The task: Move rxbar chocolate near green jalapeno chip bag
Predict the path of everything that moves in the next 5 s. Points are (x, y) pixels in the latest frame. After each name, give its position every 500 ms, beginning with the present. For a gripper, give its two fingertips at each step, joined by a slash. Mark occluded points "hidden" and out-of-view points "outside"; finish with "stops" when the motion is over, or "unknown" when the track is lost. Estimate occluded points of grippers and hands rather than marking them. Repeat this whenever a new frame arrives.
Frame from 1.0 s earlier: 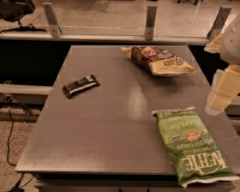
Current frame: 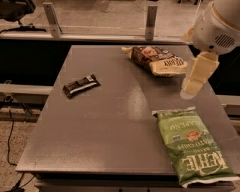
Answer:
black rxbar chocolate bar: (81, 86) (81, 86) (81, 86) (81, 86) (81, 86) (81, 86) (81, 86) (81, 86) (81, 86) (82, 87) (90, 87)
robot gripper with cream fingers: (186, 96)/(183, 39) (155, 86)/(150, 35) (135, 83)/(128, 36) (120, 88)/(110, 44) (108, 92)/(95, 52) (100, 93)/(86, 56) (95, 94)/(81, 59) (92, 95)/(77, 61) (89, 97)/(74, 64) (84, 94)/(77, 77) (91, 92)/(87, 81)

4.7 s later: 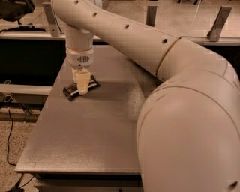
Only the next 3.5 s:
black rxbar chocolate bar: (82, 88) (94, 87) (106, 86) (119, 89) (131, 100) (141, 110) (145, 116) (147, 120)
robot gripper with cream fingers: (83, 93)/(78, 82) (95, 92)/(91, 81) (108, 91)/(104, 80) (120, 95)/(116, 83) (133, 106)/(128, 93) (143, 116)/(138, 102) (146, 122)/(141, 107) (148, 125)/(143, 110)

